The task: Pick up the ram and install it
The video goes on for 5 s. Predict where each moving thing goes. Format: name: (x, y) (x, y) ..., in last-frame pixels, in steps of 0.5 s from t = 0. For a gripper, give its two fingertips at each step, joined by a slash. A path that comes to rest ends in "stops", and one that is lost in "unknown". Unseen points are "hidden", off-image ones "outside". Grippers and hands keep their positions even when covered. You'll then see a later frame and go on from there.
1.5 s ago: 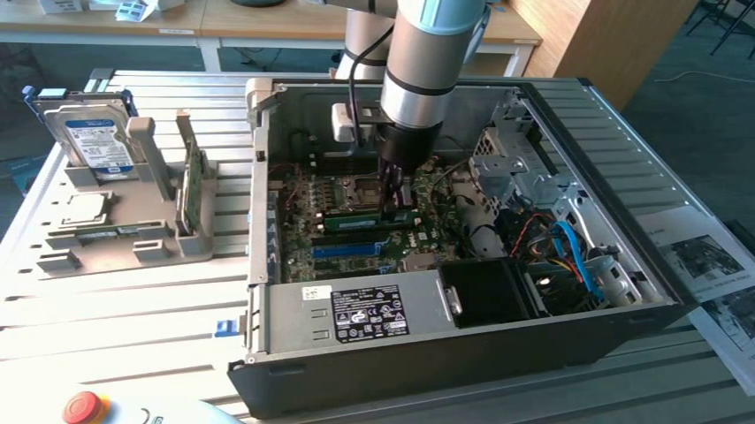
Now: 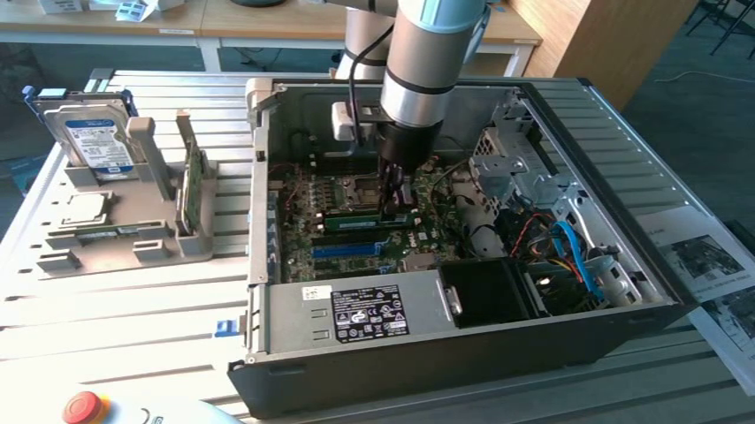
gripper: (383, 212)/(385, 219) (384, 205)/(386, 212) (386, 194)/(388, 202) (388, 183)/(391, 191) (391, 172)/(393, 180) (393, 161)/(395, 169) (394, 154)/(397, 162) stops

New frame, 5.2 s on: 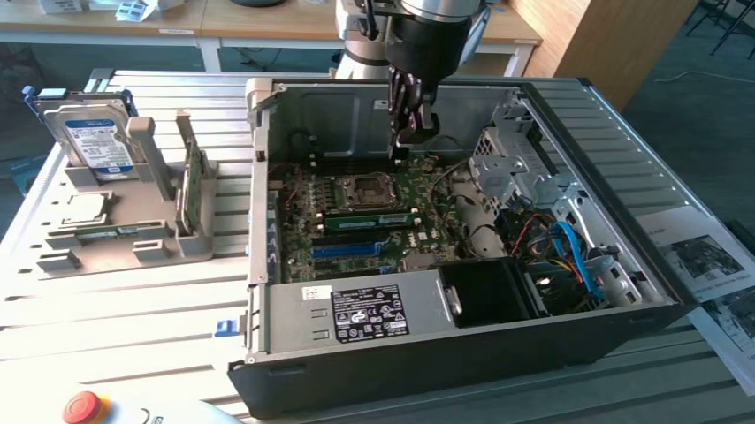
gripper: (395, 157)/(395, 157) (395, 157)/(395, 157) (395, 157)/(395, 157) (396, 157)/(396, 157) (400, 158)/(400, 158) (405, 160)/(405, 160) (410, 161)/(410, 162) (414, 162)/(414, 163) stops

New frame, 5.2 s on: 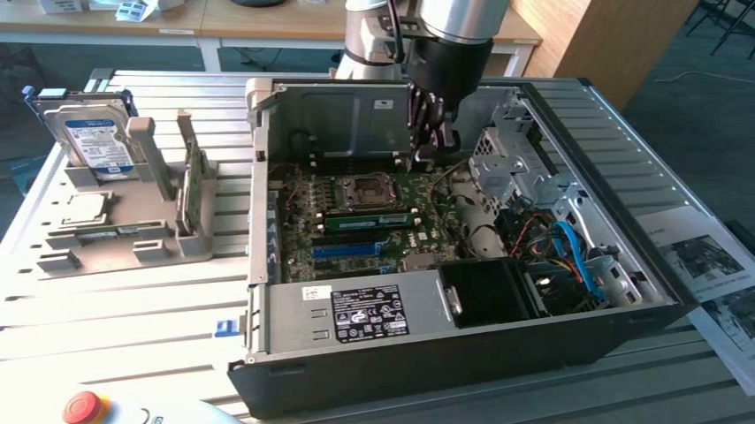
gripper: (414, 171)/(414, 171) (413, 176)/(413, 176) (412, 181)/(412, 181) (410, 186)/(410, 186) (409, 190)/(409, 190) (408, 195)/(408, 195) (407, 199)/(407, 199) (406, 204)/(406, 204) stops

